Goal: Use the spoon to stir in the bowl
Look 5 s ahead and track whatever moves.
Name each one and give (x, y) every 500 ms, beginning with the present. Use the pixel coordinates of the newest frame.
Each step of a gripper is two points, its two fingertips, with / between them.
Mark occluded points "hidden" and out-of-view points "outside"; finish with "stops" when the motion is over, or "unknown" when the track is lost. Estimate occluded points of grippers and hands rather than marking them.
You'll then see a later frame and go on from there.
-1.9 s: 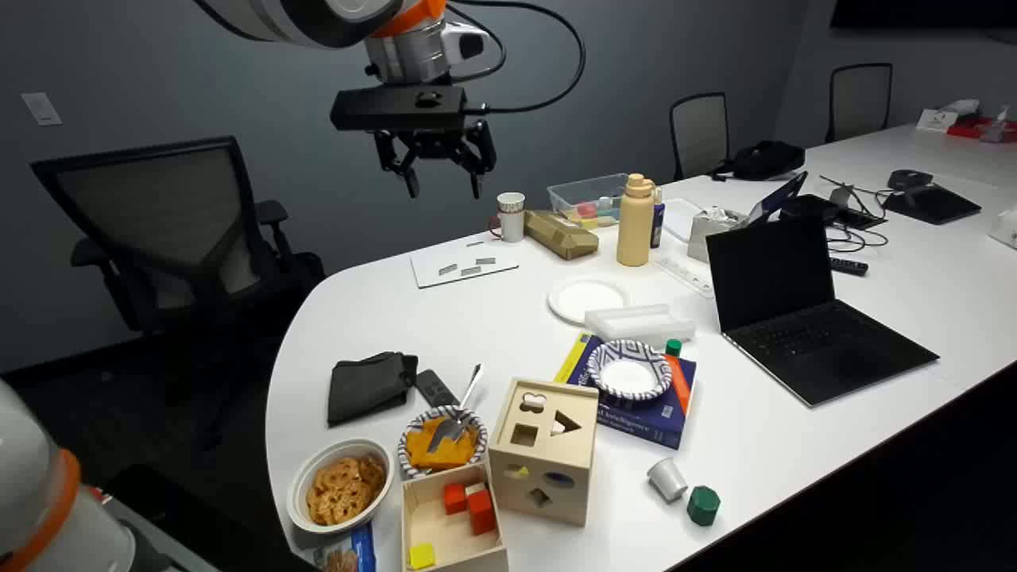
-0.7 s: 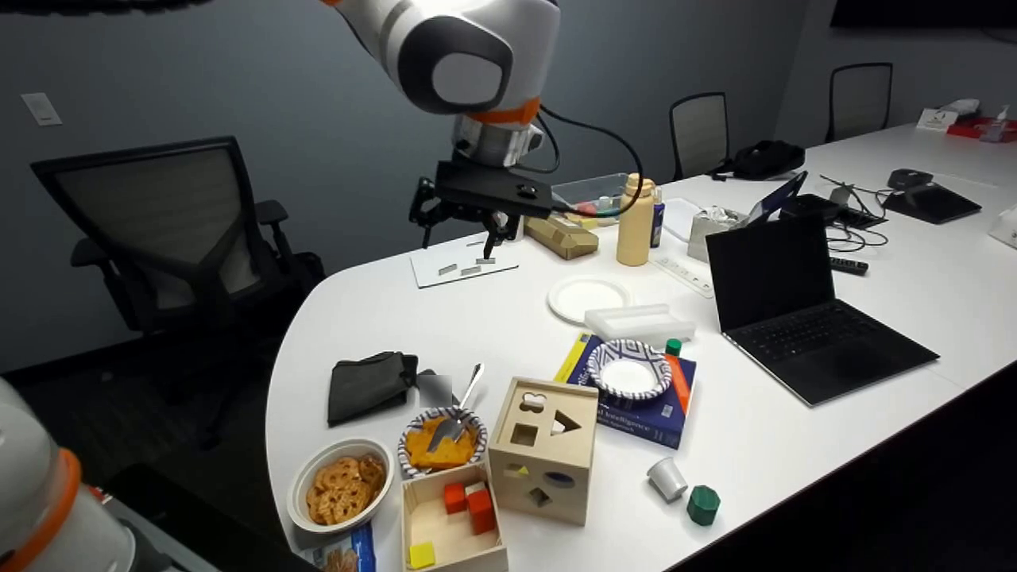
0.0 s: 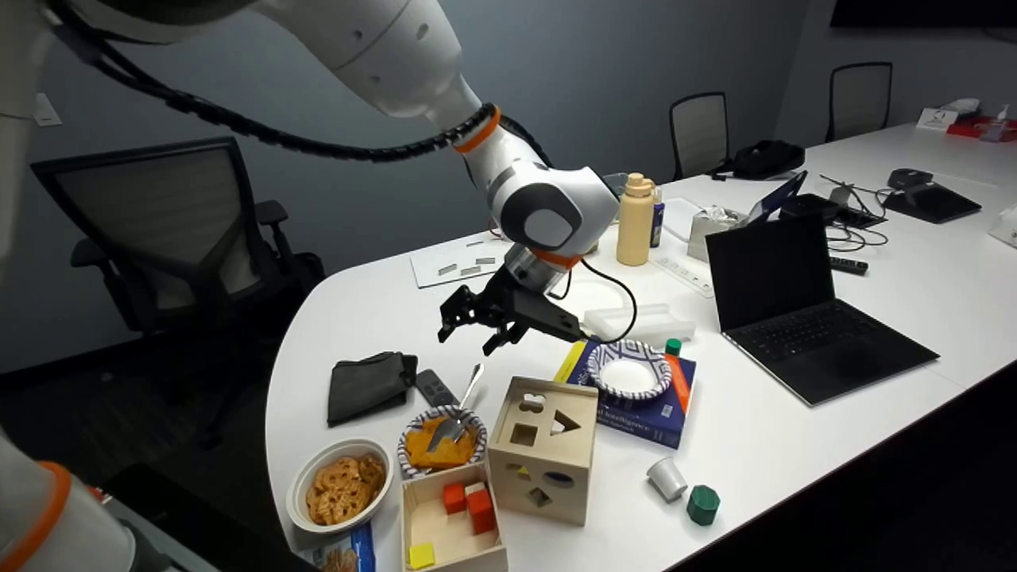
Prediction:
empty patterned paper bowl: (629, 372) (629, 372) (628, 372) (625, 370) (620, 364) (613, 359) (610, 357) (610, 357) (610, 358) (605, 361) (599, 363)
gripper: (483, 354)/(442, 342) (490, 363)/(454, 353) (490, 370)/(456, 360) (495, 374)/(462, 364) (492, 380)/(459, 370) (486, 381)/(453, 371) (479, 383)/(451, 373) (467, 383)/(457, 379) (466, 382)/(458, 379) (469, 379)/(444, 367) (468, 379)/(439, 364)

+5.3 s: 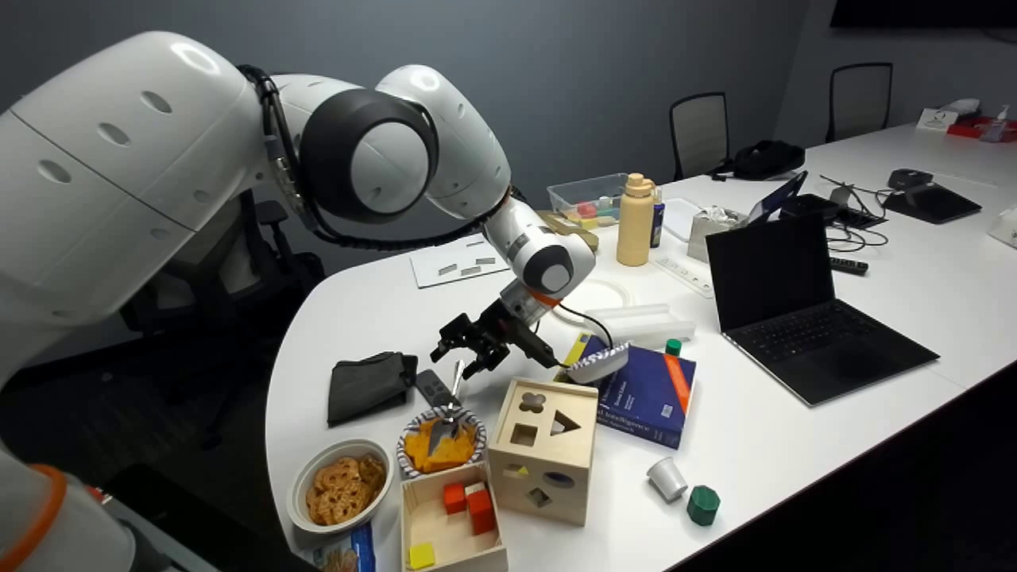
metal serving spoon: (447, 413) (445, 413) (445, 413) (445, 413) (444, 414) (443, 415) (438, 417) stops
empty patterned paper bowl: (596, 364) (592, 365) (591, 365) (594, 364) (587, 364) (579, 364) (577, 366) (574, 373) stops
orange chip: (420, 448) (420, 448) (420, 448) (420, 448) (420, 448) (420, 448) (417, 452) (413, 458) (412, 466) stops
gripper: (463, 378)/(434, 362) (457, 379)/(429, 362) (457, 379)/(430, 362) (462, 378)/(433, 363) (461, 384)/(430, 370) (444, 389)/(424, 381) (426, 389)/(425, 389) (422, 393)/(421, 393) (408, 399)/(407, 399) (403, 389)/(402, 390) (401, 378)/(400, 379)

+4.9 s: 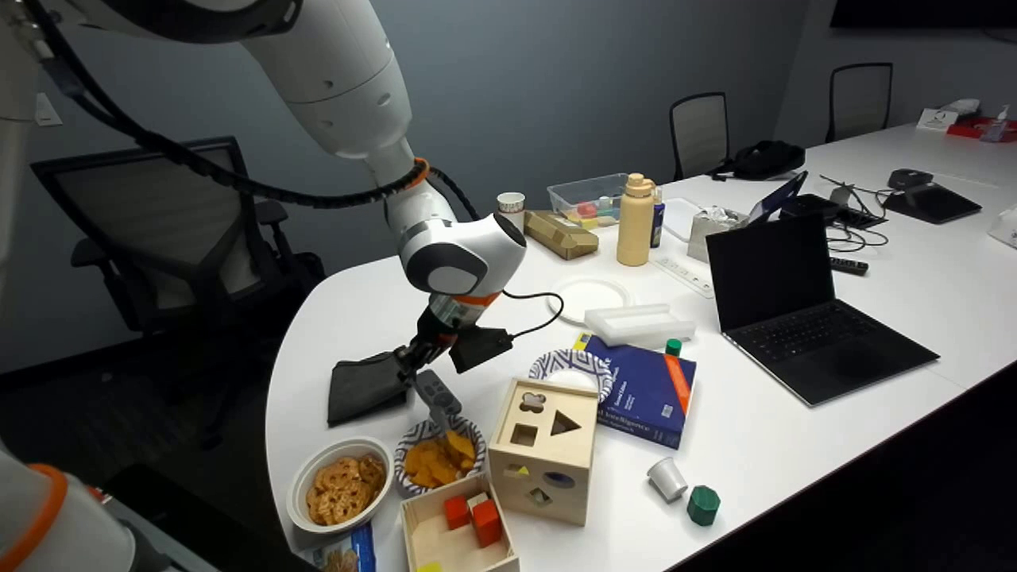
metal serving spoon: (437, 419) (420, 423) (420, 404) (432, 410) (422, 412) (411, 416) (428, 418) (423, 426) (417, 430) (429, 427) (433, 429)
orange chip: (420, 469) (416, 472) (413, 472) (420, 458) (410, 467) (400, 478) (399, 481) (395, 479) (391, 477) (391, 478) (388, 490)
gripper: (403, 379)/(402, 380) (388, 378)/(387, 378) (403, 362)/(402, 362) (424, 354)/(422, 354) (413, 367)/(411, 367) (401, 372)/(399, 372) (416, 367)/(414, 367) (418, 378)/(416, 378) (398, 389)/(397, 389) (403, 383)/(402, 383) (414, 384)/(412, 385)

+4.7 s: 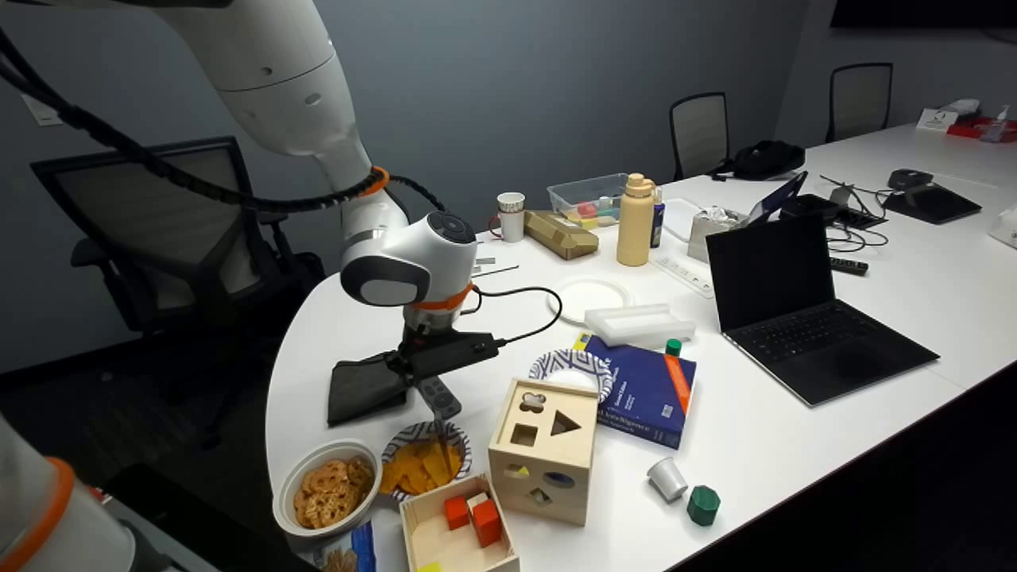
metal serving spoon: (437, 427) (430, 430) (423, 432) (433, 421) (416, 427) (422, 416) (411, 414) (401, 421) (411, 411) stops
orange chip: (391, 478) (385, 500) (378, 521) stops
gripper: (414, 382)/(412, 382) (399, 389)/(398, 389) (389, 390)/(388, 390) (402, 383)/(400, 383) (388, 387)/(386, 387) (393, 375)/(391, 375) (396, 370)/(395, 370) (374, 375)/(372, 375) (382, 366)/(381, 367) (391, 366)/(390, 367) (387, 385)/(385, 386)

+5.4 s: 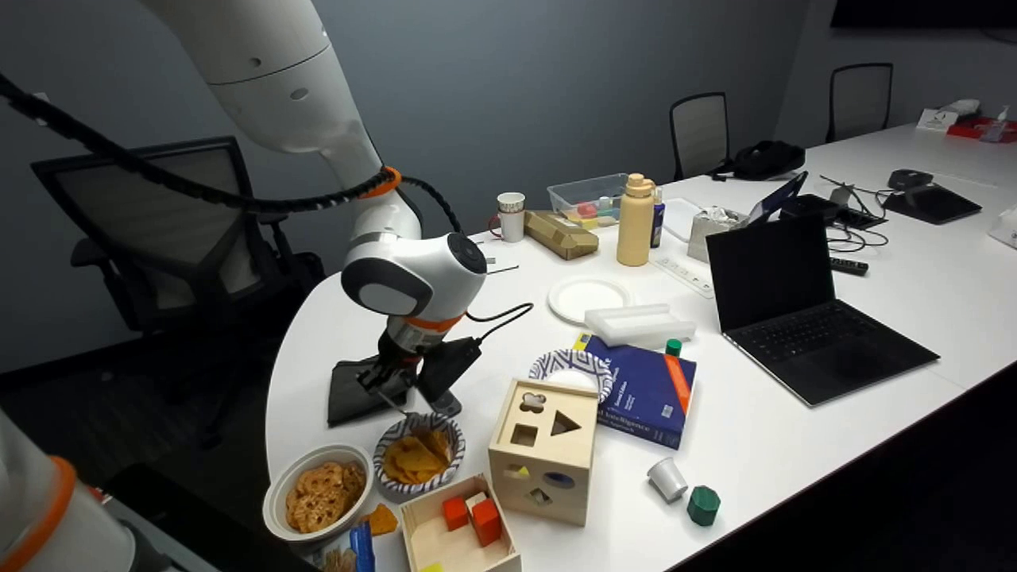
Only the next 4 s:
gripper: (370, 391)/(369, 392) (348, 394)/(347, 395) (351, 388)/(350, 389) (352, 385)/(351, 385) (346, 389)/(345, 390) (345, 394)/(344, 395) (352, 391)/(351, 391) (358, 389)/(357, 390) (363, 392)/(361, 393)

